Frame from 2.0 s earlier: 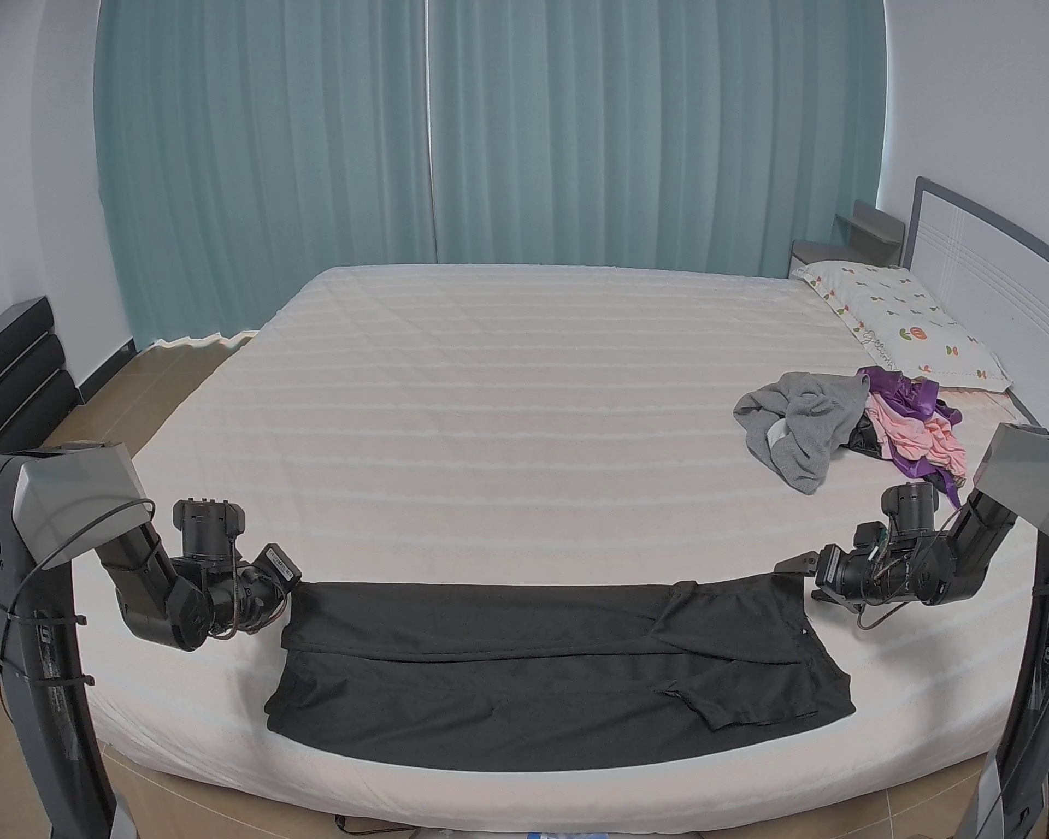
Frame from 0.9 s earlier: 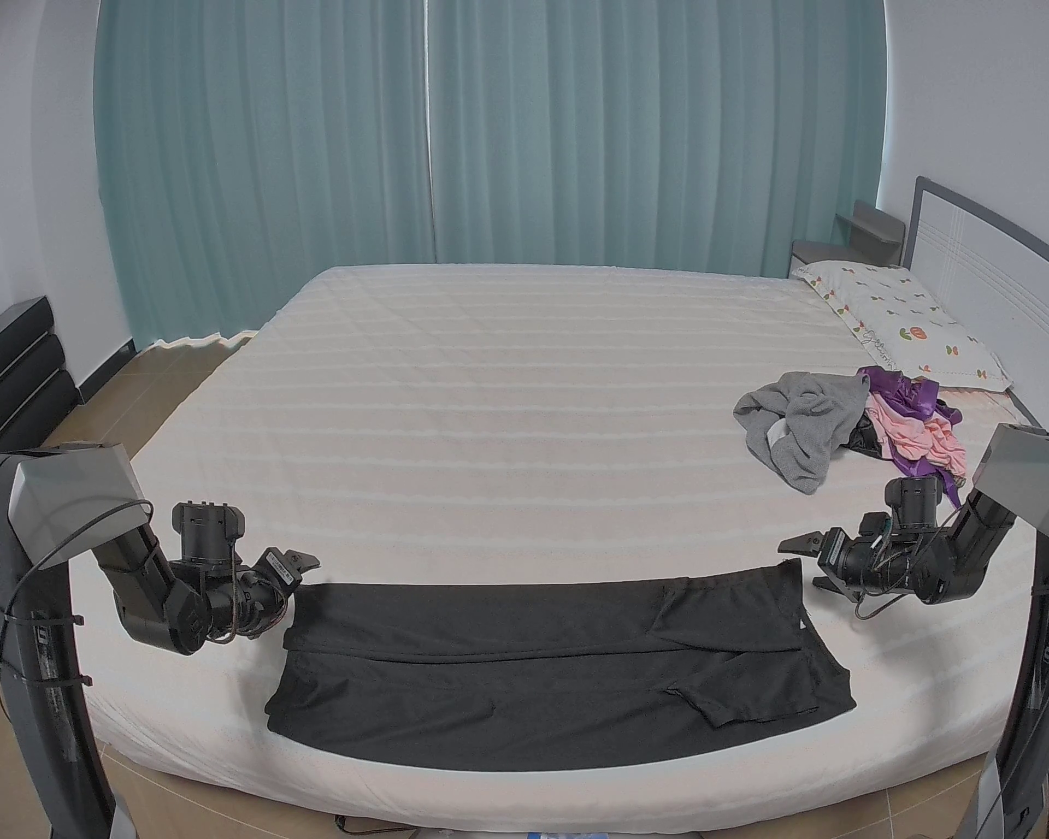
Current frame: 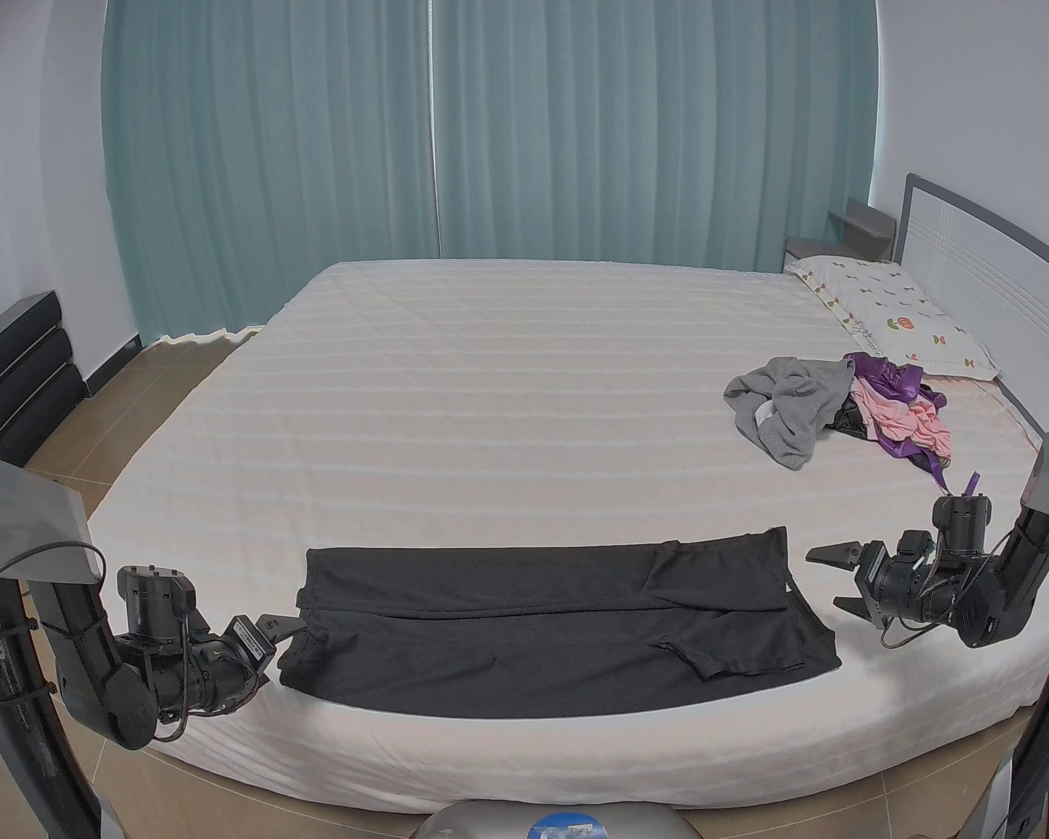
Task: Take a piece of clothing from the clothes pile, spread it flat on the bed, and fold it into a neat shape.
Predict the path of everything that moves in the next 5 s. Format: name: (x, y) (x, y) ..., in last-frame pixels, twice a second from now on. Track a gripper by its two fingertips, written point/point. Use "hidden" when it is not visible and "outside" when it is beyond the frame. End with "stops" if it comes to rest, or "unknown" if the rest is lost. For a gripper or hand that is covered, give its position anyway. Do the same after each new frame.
robot's left gripper: (266, 678)/(303, 628) (285, 677)/(321, 643) (287, 685)/(290, 683) (262, 688)/(301, 650) (278, 608)/(316, 559) (294, 619)/(338, 578) (303, 618)/(323, 599) (298, 596)/(301, 594) stops
robot's right gripper: (810, 553)/(836, 598) (812, 557)/(837, 602) (812, 556)/(838, 602) (813, 557)/(838, 602) (813, 556)/(838, 601) (812, 558)/(837, 603) (811, 559)/(836, 604) (811, 559)/(836, 604) (809, 562)/(835, 607) (791, 574)/(818, 612) (784, 560)/(809, 594)

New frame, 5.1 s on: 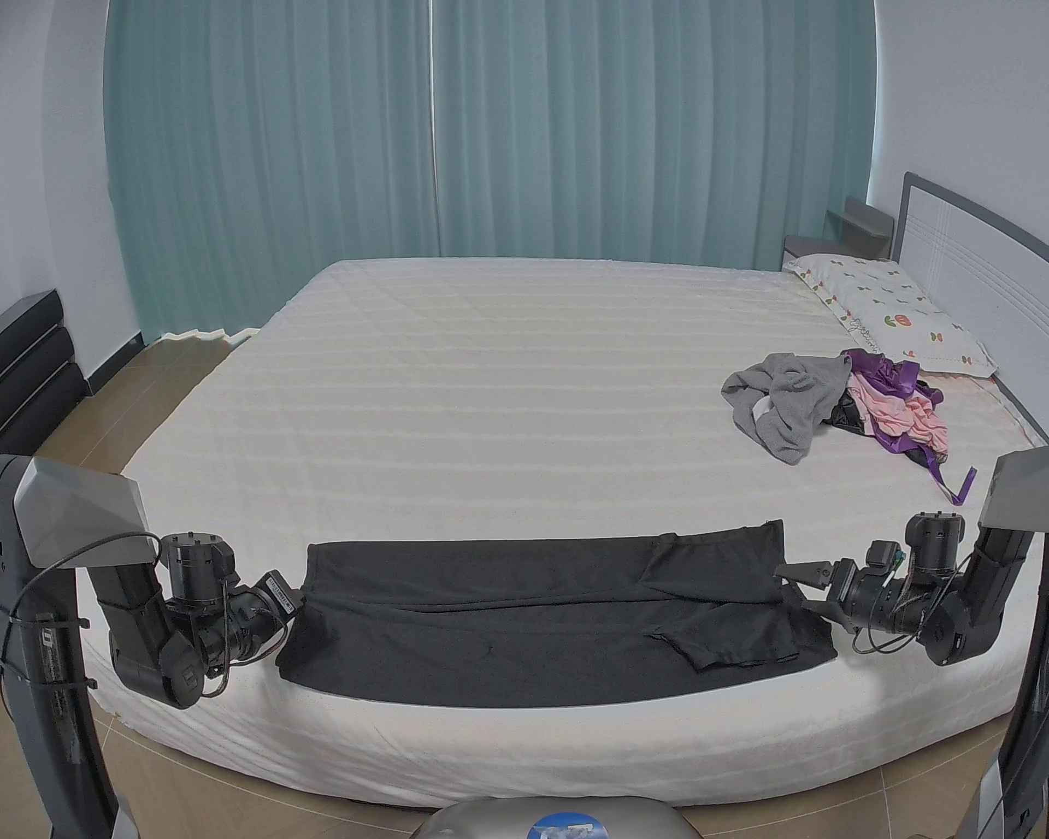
robot's left gripper: (296, 598)/(299, 596) (297, 600)/(299, 598) (297, 600)/(299, 598) (295, 596)/(297, 594) (299, 600)/(301, 598) (301, 602)/(303, 599) (293, 612)/(315, 592) (274, 613)/(311, 569) (274, 598)/(310, 552) (289, 601)/(338, 569) (297, 594)/(349, 572)
robot's right gripper: (777, 569)/(804, 601) (765, 591)/(794, 619) (777, 612)/(779, 614) (790, 601)/(792, 603) (788, 601)/(789, 602) (786, 598)/(788, 599) (782, 595)/(791, 604) (787, 561)/(811, 594) (792, 561)/(815, 596) stops

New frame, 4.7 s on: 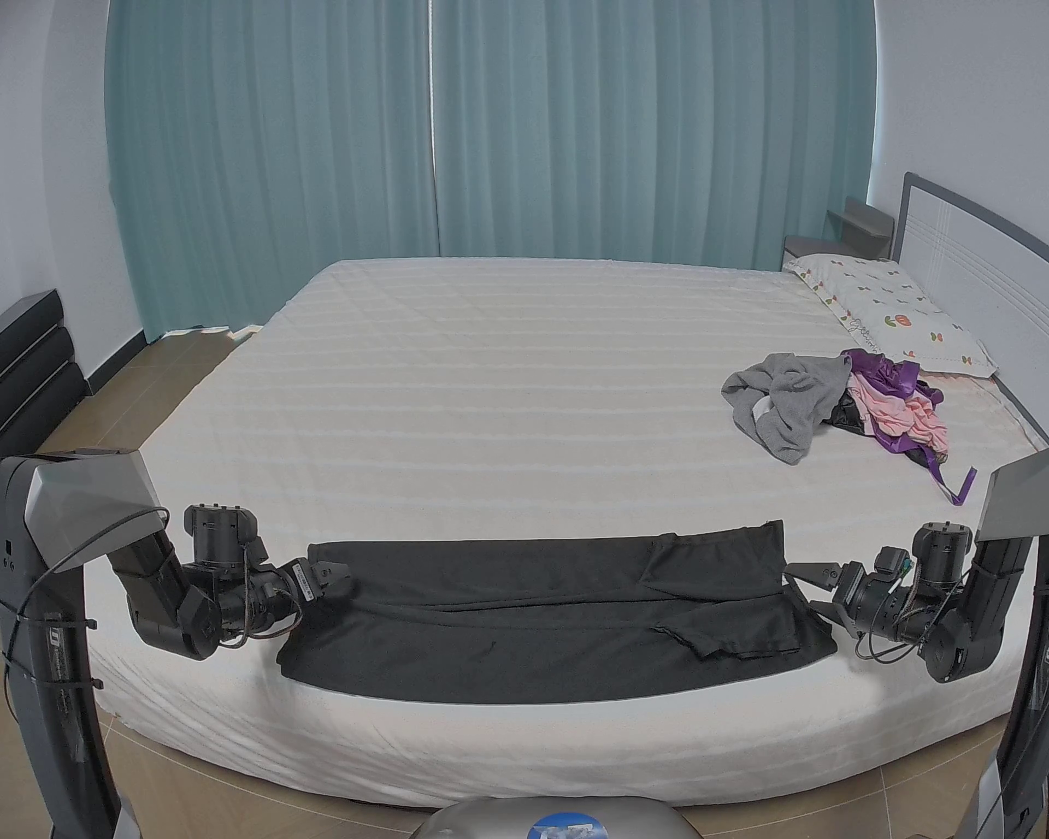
black garment: (557, 618) (557, 618) (557, 618) (557, 618) (558, 618) (555, 618) (534, 618) (497, 618) (448, 619) (410, 621) (406, 626)
robot's left gripper: (295, 598)/(346, 573) (300, 595)/(351, 573) (327, 593)/(331, 591) (322, 588)/(326, 586) (324, 579)/(328, 576) (331, 574)/(335, 572) (341, 573)/(345, 570) (376, 571)/(381, 569) (427, 572)/(433, 570) (479, 560)/(485, 558) (456, 576)/(527, 548)

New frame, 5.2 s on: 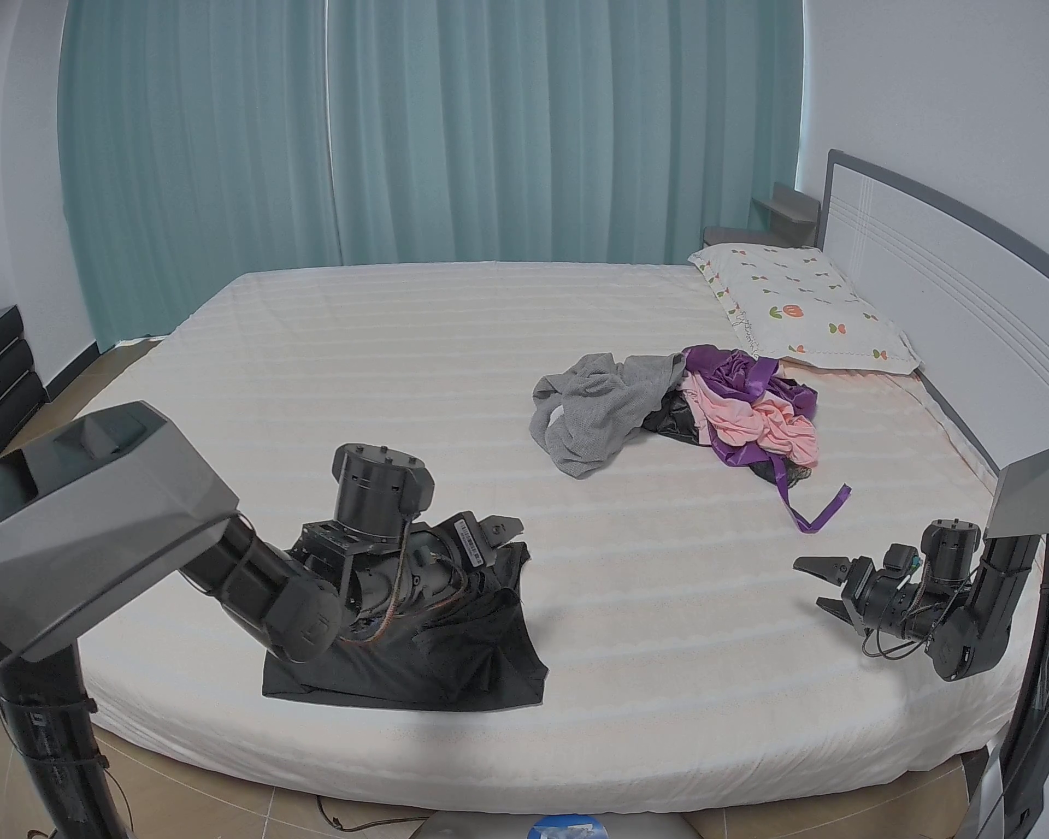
black garment: (405, 628) (403, 628) (454, 629) (531, 631) (608, 632) (624, 636) stops
robot's left gripper: (444, 564)/(514, 529) (367, 578)/(416, 524) (336, 610)/(376, 556) (339, 631)/(380, 579) stops
robot's right gripper: (798, 561)/(820, 598) (796, 563)/(818, 600) (794, 566)/(817, 603) (794, 565)/(821, 602) (759, 565)/(802, 593) (717, 598)/(783, 607) (686, 631)/(756, 633) (663, 644)/(735, 645) (721, 646)/(788, 651) (775, 646)/(833, 660) (765, 609)/(815, 629)

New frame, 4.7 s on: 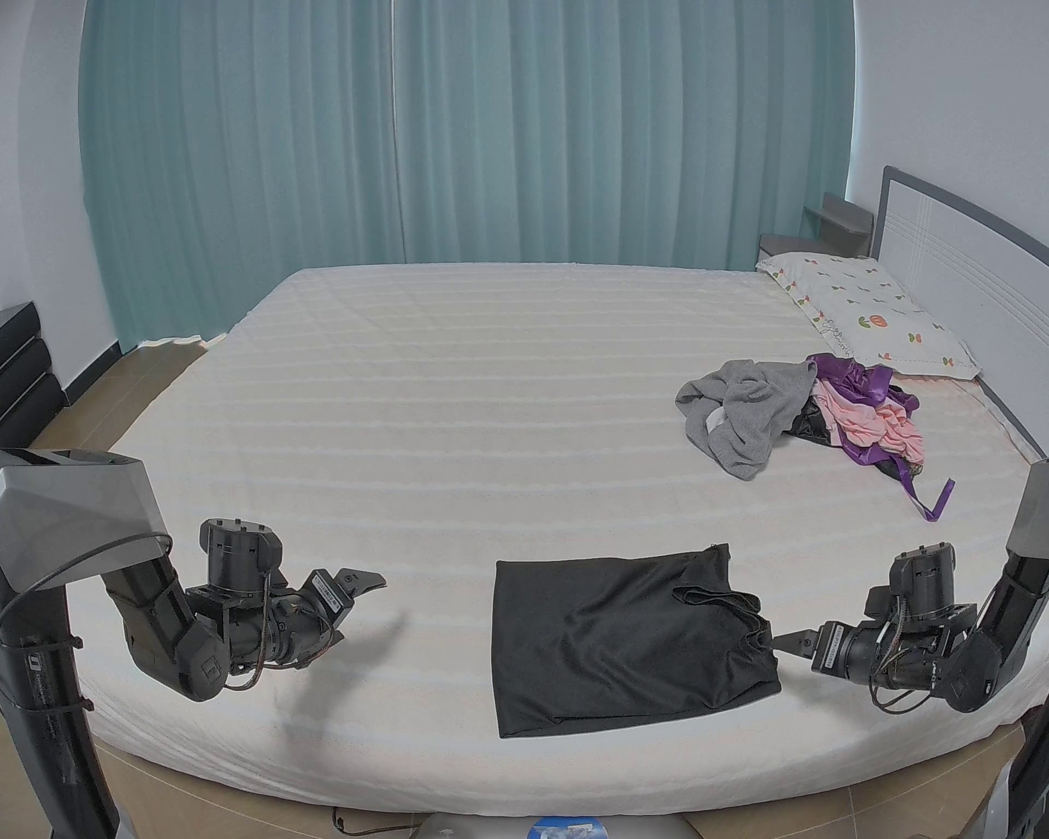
black garment: (629, 642) (630, 642) (631, 642) (631, 642) (632, 642) (632, 642) (633, 642) (636, 641) (636, 641) (634, 641) (597, 646)
robot's right gripper: (776, 640)/(830, 657) (745, 592)/(795, 612) (741, 632)/(763, 637) (781, 647)/(784, 647) (760, 625)/(805, 634) (698, 582)/(751, 596) (662, 601)/(716, 617) (683, 556)/(732, 582) (728, 529)/(771, 560) stops

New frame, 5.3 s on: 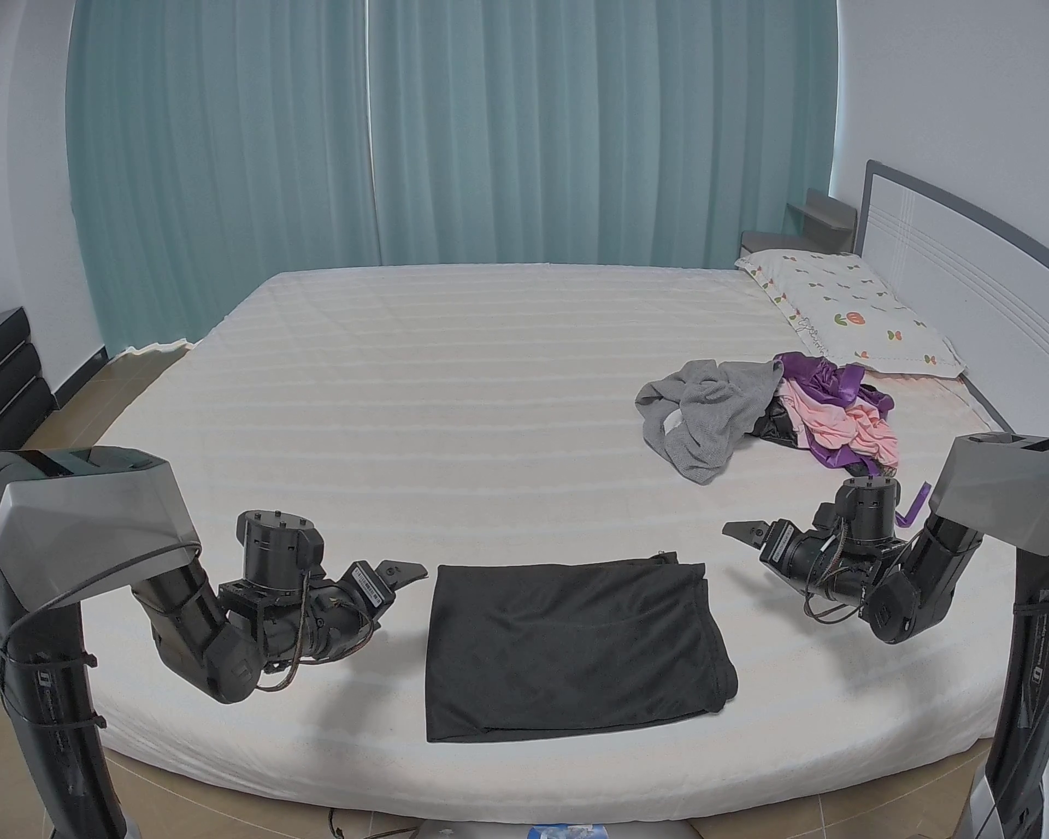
robot's left gripper: (376, 623)/(422, 573) (428, 586)/(476, 542) (428, 587)/(481, 549) (445, 573)/(455, 567) (440, 571)/(443, 569) (436, 575)/(439, 572) (435, 575)/(438, 572) (423, 584)/(450, 565) (398, 604)/(447, 558) (381, 604)/(423, 551) (381, 603)/(423, 550)
robot's right gripper: (727, 526)/(768, 560) (712, 533)/(755, 565) (706, 537)/(748, 569) (695, 534)/(738, 565) (668, 544)/(712, 571) (692, 555)/(694, 557) (692, 552)/(695, 553) (679, 549)/(710, 569) (696, 565)/(743, 596) (696, 615)/(739, 636) (691, 649)/(734, 659)

